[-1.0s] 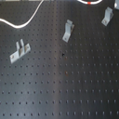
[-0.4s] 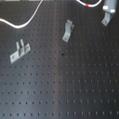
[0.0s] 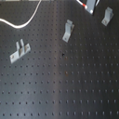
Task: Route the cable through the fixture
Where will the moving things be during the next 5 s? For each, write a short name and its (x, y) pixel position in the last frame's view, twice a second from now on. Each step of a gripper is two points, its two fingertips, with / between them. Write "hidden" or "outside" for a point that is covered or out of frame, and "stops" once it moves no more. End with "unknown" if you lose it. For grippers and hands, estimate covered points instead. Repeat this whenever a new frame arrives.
white cable with tape marks: (45, 13) (49, 13) (49, 13) (50, 13) (51, 13) (51, 13) (51, 13) (52, 12) stops
robot gripper: outside (106, 2)/(110, 1) (104, 5)/(107, 3) (107, 5)/(109, 4) (111, 4)/(113, 3) (109, 5)/(111, 4) (107, 6)/(109, 5) (105, 7)/(107, 6) (106, 7)/(109, 6) (107, 7)/(109, 6) (106, 9)/(109, 9)

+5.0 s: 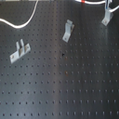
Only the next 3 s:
robot gripper: (106, 9)/(109, 9) (106, 10)/(109, 9) (104, 11)/(107, 11) (99, 13)/(102, 12) (94, 15)/(97, 14) (91, 16)/(94, 15) (90, 16)/(93, 15)

